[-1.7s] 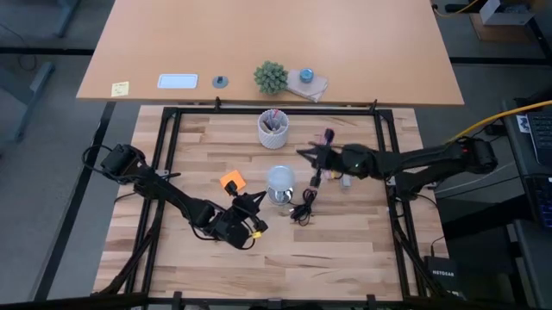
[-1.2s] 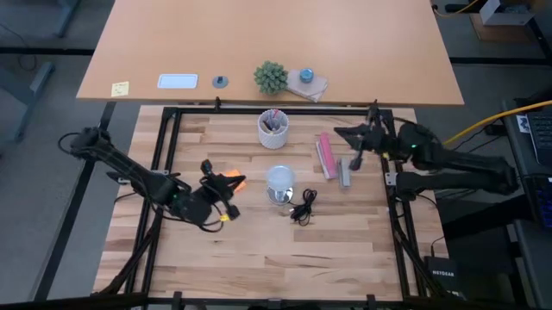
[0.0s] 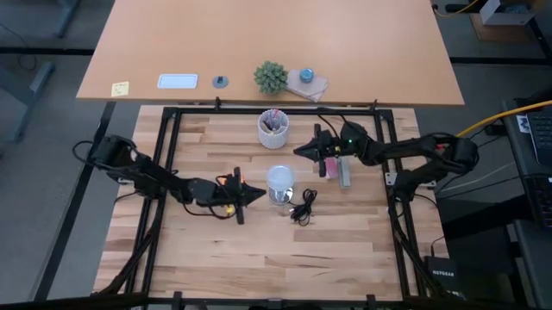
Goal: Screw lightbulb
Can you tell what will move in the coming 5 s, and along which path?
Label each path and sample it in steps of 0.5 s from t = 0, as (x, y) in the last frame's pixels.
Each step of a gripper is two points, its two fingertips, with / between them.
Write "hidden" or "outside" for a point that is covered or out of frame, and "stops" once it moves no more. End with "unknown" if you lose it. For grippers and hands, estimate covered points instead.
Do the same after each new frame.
robot's left gripper: (266, 193)/(266, 193) (272, 195)/(272, 195) (272, 195)/(272, 195) (271, 191)/(271, 191) (271, 189)/(271, 189) (270, 185)/(270, 185) (270, 184)/(270, 184) (269, 181)/(269, 181) (266, 174)/(266, 174) (266, 174)/(266, 174) (266, 181)/(266, 181)
robot's right gripper: (294, 151)/(294, 151) (294, 156)/(294, 156) (290, 157)/(290, 156) (291, 162)/(291, 162) (289, 170)/(289, 169) (290, 171)/(290, 171) (291, 175)/(291, 175) (292, 179)/(292, 179) (294, 186)/(294, 186) (294, 181)/(294, 181) (295, 162)/(295, 162)

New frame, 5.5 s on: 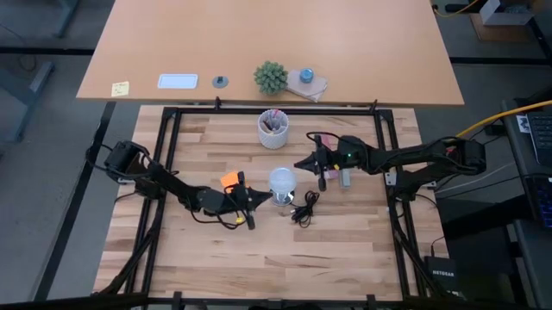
robot's left gripper: (272, 195)/(272, 195) (273, 189)/(273, 189) (271, 186)/(271, 186) (268, 177)/(268, 177) (265, 175)/(265, 175) (271, 193)/(271, 193) (272, 192)/(272, 192) (272, 187)/(272, 187) (271, 182)/(271, 182) stops
robot's right gripper: (294, 165)/(294, 165) (295, 170)/(294, 169) (295, 175)/(295, 174) (295, 186)/(295, 186) (295, 179)/(294, 179) (294, 163)/(294, 163) (293, 171)/(293, 171) (293, 173)/(293, 173) (294, 181)/(294, 180) stops

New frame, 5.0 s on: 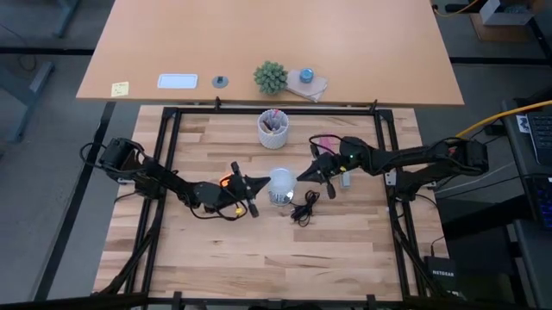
robot's left gripper: (270, 179)/(270, 179) (271, 195)/(271, 195) (272, 191)/(272, 191) (272, 188)/(272, 188) (270, 179)/(270, 179) (267, 175)/(267, 175) (268, 190)/(268, 190) (269, 195)/(269, 195) (274, 195)/(274, 195) stops
robot's right gripper: (297, 180)/(297, 179) (296, 166)/(296, 166) (293, 169)/(293, 168) (293, 174)/(293, 174) (294, 185)/(294, 185) (292, 176)/(292, 176) (298, 161)/(298, 161) (298, 166)/(298, 166) (299, 167)/(299, 167) (297, 160)/(297, 160) (294, 162)/(294, 162)

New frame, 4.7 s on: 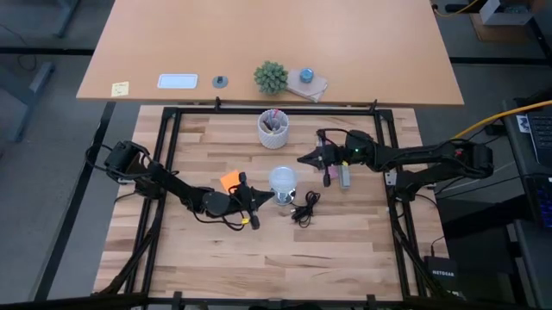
robot's left gripper: (274, 194)/(275, 194) (274, 194)/(274, 194) (273, 190)/(273, 190) (273, 187)/(273, 187) (268, 178)/(268, 178) (267, 174)/(267, 174) (262, 180)/(262, 180) (274, 193)/(274, 193) (271, 184)/(271, 184) (269, 175)/(269, 175) (270, 189)/(270, 189)
robot's right gripper: (297, 160)/(297, 160) (293, 164)/(293, 164) (294, 171)/(294, 171) (294, 174)/(293, 174) (295, 183)/(295, 183) (293, 188)/(293, 187) (297, 174)/(297, 174) (292, 173)/(292, 173) (293, 178)/(292, 178) (292, 178)/(292, 177) (301, 152)/(301, 152)

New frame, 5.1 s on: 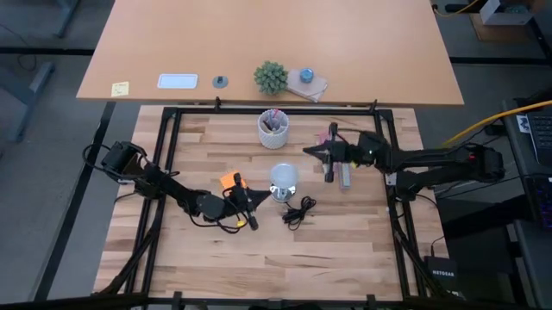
bundled black power cord: (298, 213) (298, 213) (296, 214) (289, 217) (277, 216) (275, 216) (275, 216) (275, 216) (275, 216) (271, 214) (270, 214)
robot's left gripper: (271, 192)/(271, 192) (274, 187)/(274, 187) (274, 184)/(274, 184) (270, 177)/(270, 177) (266, 171)/(266, 171) (260, 176)/(260, 176) (272, 195)/(272, 195) (273, 186)/(273, 186) (271, 183)/(271, 183) (268, 179)/(268, 179) (265, 174)/(265, 174)
robot's right gripper: (303, 150)/(303, 149) (295, 158)/(295, 158) (293, 167)/(293, 167) (293, 173)/(293, 173) (295, 191)/(295, 191) (295, 181)/(295, 181) (297, 158)/(297, 157) (294, 167)/(294, 167) (294, 168)/(294, 168) (293, 175)/(293, 175) (292, 176)/(292, 176)

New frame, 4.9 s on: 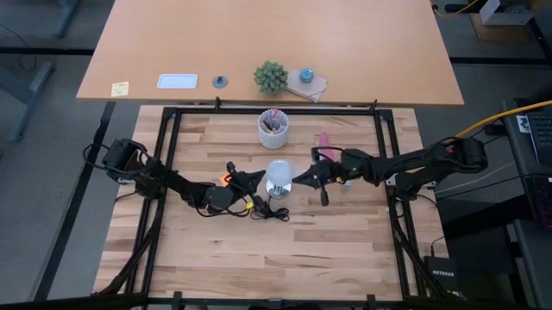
bundled black power cord: (270, 214) (270, 214) (270, 214) (270, 214) (269, 214) (269, 214) (268, 214) (263, 210) (258, 206) (253, 202) (253, 202)
robot's left gripper: (266, 173)/(266, 173) (266, 188)/(266, 188) (269, 184)/(269, 184) (268, 180)/(268, 180) (266, 172)/(266, 172) (262, 166)/(262, 166) (267, 187)/(267, 187) (269, 185)/(269, 185) (268, 178)/(268, 178) (266, 171)/(266, 171) (258, 173)/(258, 173)
robot's right gripper: (292, 180)/(292, 180) (296, 154)/(296, 154) (293, 160)/(293, 160) (292, 167)/(292, 167) (291, 182)/(291, 182) (290, 176)/(290, 176) (295, 160)/(295, 160) (293, 168)/(293, 167) (292, 173)/(292, 173) stops

